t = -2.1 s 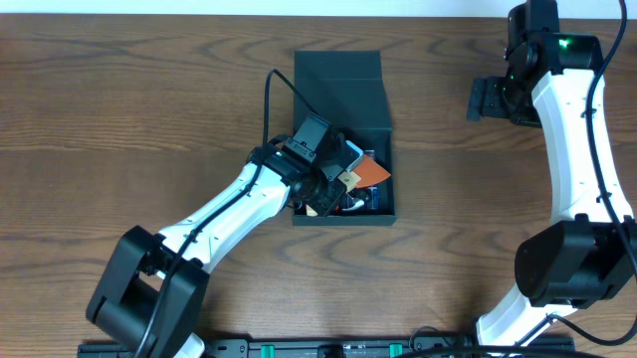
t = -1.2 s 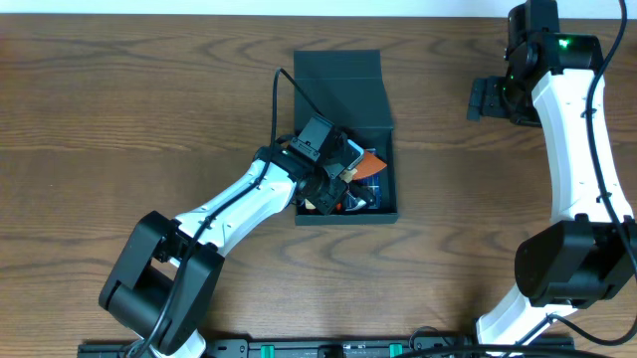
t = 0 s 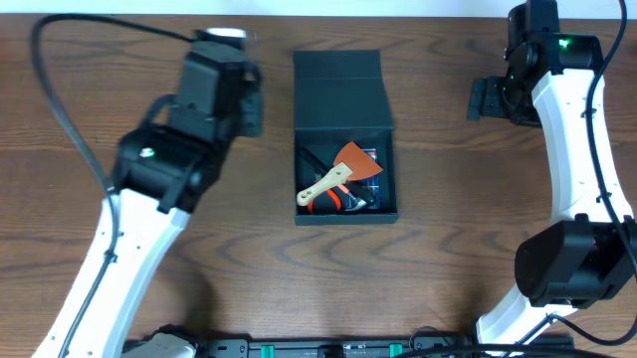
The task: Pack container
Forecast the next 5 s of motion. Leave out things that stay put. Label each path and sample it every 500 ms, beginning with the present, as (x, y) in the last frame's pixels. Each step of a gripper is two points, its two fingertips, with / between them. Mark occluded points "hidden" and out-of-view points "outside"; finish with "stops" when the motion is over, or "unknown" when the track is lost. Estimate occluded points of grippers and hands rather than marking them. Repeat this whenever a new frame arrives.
left gripper: (247, 109)/(256, 131) (219, 107)/(225, 128) (230, 107)/(233, 123) (236, 107)/(237, 119) (246, 107)/(246, 112) (263, 117)/(263, 120) (277, 115)/(277, 117) (284, 117)/(284, 120) (290, 122)/(290, 126) (296, 122)/(296, 126) (298, 116)/(298, 123)
right gripper: (471, 118)/(477, 87) (481, 104)/(483, 87) (460, 110)/(460, 98) (443, 129)/(442, 120) (414, 135)/(413, 130) (407, 137)/(407, 134) (414, 123)/(414, 120) (408, 122)/(408, 119) (396, 120)/(396, 117) (390, 118)/(390, 114) (387, 121)/(387, 115)

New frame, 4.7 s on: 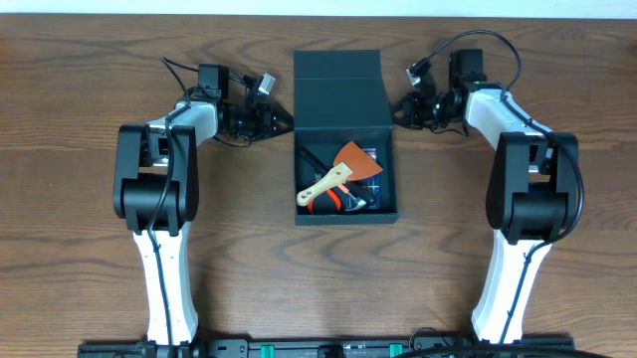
dark green box with hinged lid: (345, 138) (343, 137) (344, 131) (344, 118) (345, 109) (347, 110) (345, 136) (342, 161) (341, 171) stops
left gripper: (298, 120)/(298, 125) (298, 112)/(298, 121) (300, 99)/(300, 110) (301, 91)/(301, 102) (300, 81)/(300, 91) (296, 65)/(296, 76) (286, 84)/(286, 91) (277, 102)/(277, 107) (283, 120)/(283, 125) (300, 137)/(299, 144) (317, 153)/(316, 162)
right gripper: (389, 119)/(389, 114) (386, 121)/(386, 115) (388, 116)/(388, 109) (390, 101)/(390, 93) (393, 87)/(393, 77) (396, 87)/(398, 76) (386, 98)/(387, 90) (376, 110)/(376, 105) (385, 113)/(384, 108) (407, 110)/(405, 104) (424, 109)/(422, 101)

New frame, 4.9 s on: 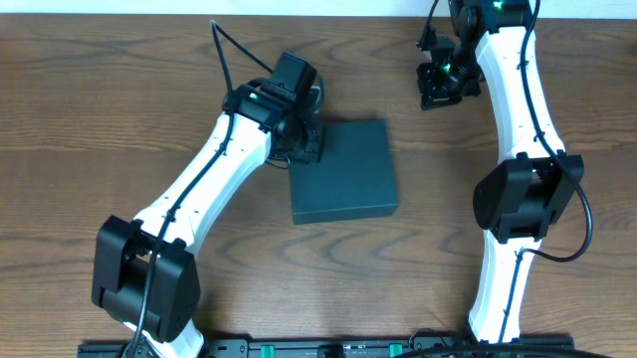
left gripper: (314, 150)/(313, 159) (332, 163)/(329, 172) (289, 134)/(290, 147) (232, 99)/(240, 117) (183, 80)/(198, 106) stops
right gripper: (424, 108)/(422, 100) (426, 109)/(424, 101) (425, 103)/(424, 90) (424, 97)/(424, 77) (420, 93)/(418, 64) (420, 93)/(418, 64) (424, 88)/(422, 58) (475, 94)/(519, 73) (526, 100)/(617, 88) (514, 128)/(603, 121) (487, 162)/(561, 157)

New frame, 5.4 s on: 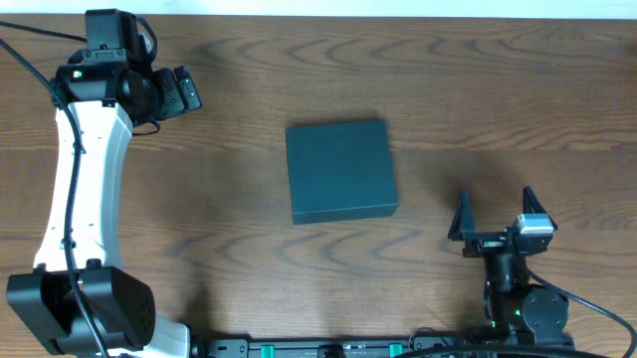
left gripper: (183, 80)/(198, 106) (183, 80)/(198, 106) (183, 80)/(198, 106) (183, 80)/(198, 106) (183, 80)/(198, 106) (183, 80)/(198, 106) (182, 78)/(197, 105) (171, 59)/(190, 86) outside (0, 40)/(45, 16) (46, 139)/(112, 116)
right gripper: (465, 189)/(527, 186) (460, 190)/(521, 188) (455, 192)/(514, 190) (451, 194)/(511, 192) (448, 196)/(507, 193) stops

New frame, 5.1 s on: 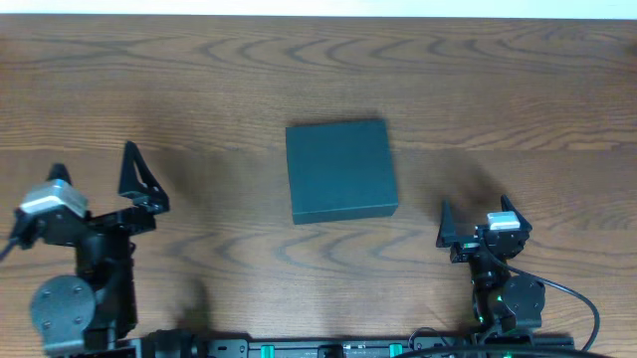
left gripper: (58, 164)/(129, 141) (88, 182)/(150, 161) (113, 197)/(169, 179) (122, 202)/(175, 185) (127, 205)/(180, 187) (132, 205)/(188, 191) (135, 204)/(194, 195) stops

